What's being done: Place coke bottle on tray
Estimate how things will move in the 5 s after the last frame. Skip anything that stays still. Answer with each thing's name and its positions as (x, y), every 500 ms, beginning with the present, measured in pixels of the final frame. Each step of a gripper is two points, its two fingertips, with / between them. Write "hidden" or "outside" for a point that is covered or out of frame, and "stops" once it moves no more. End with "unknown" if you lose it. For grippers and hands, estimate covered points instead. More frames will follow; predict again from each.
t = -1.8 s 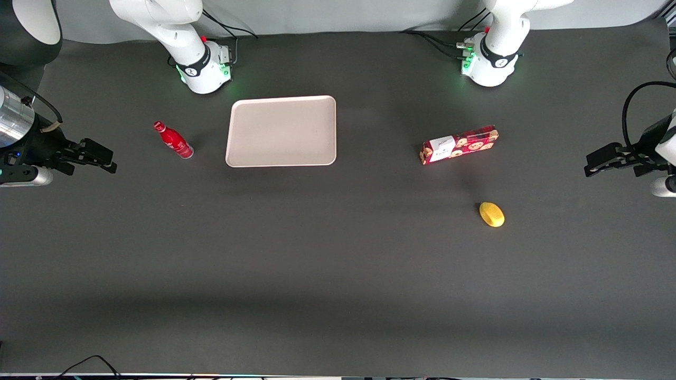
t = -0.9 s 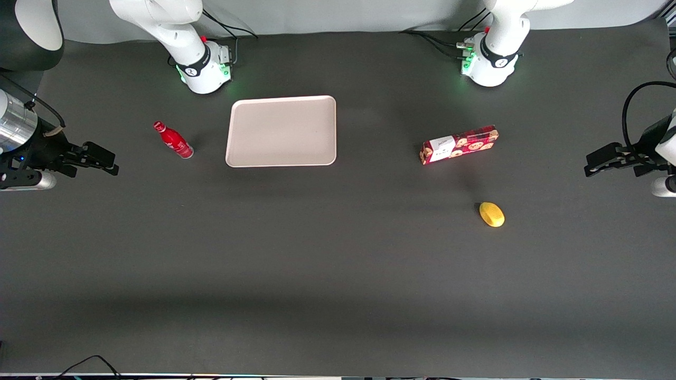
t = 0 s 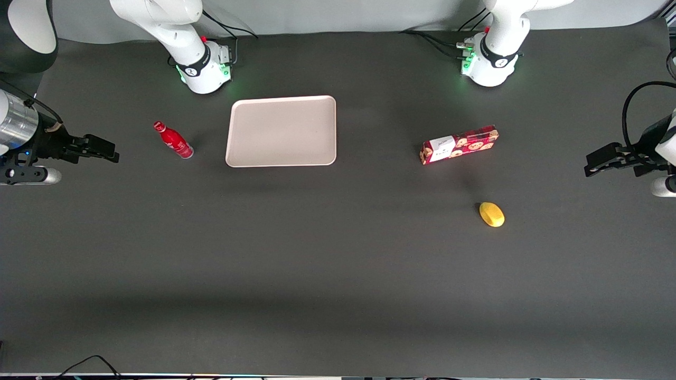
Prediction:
red coke bottle: (174, 140) (174, 140) (174, 140) (174, 140) (174, 140) (174, 140) (174, 140) (174, 140) (174, 140) (170, 141) (147, 135)
gripper: (81, 160)/(118, 159) (109, 141)/(143, 140) (128, 124)/(158, 123) (140, 125)/(168, 125) (138, 124)/(165, 124) (143, 128)/(169, 129) (147, 130)/(172, 130) (151, 129)/(171, 130) (158, 130)/(167, 131) (156, 130)/(165, 130) (133, 125)/(143, 125)

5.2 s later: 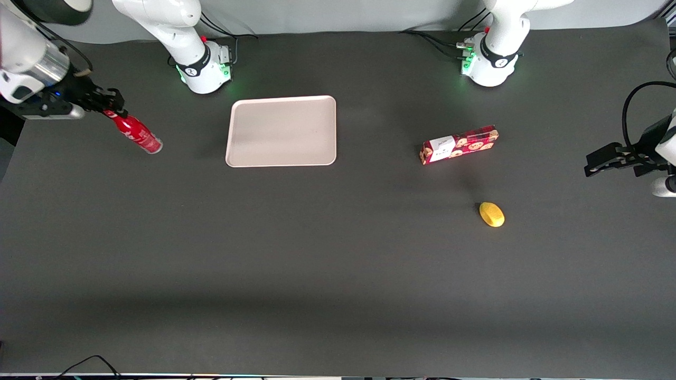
red coke bottle: (134, 131) (171, 140) (208, 150) (218, 148) (227, 145) (235, 144) stops
gripper: (115, 116)/(125, 116) (114, 116)/(126, 117) (193, 135)/(203, 138) (217, 135)/(227, 138) (222, 132)/(231, 135) (223, 132)/(233, 135) (214, 128)/(239, 137) (215, 130)/(241, 138) (169, 145)/(199, 156) (107, 177)/(136, 191) (114, 188)/(144, 200)

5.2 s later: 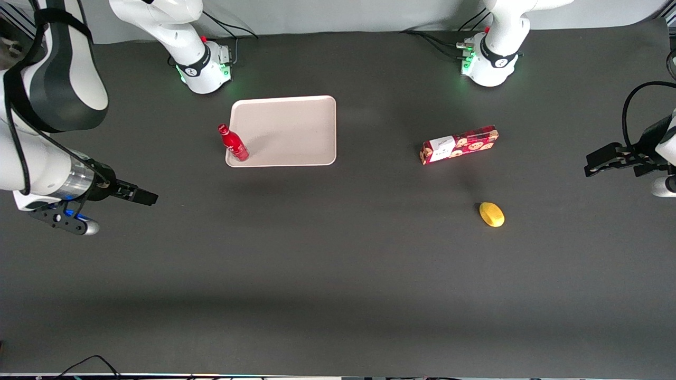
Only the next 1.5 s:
gripper: (124, 187)/(155, 199) (131, 174)/(162, 185) (129, 168)/(160, 178) (128, 168)/(159, 179)

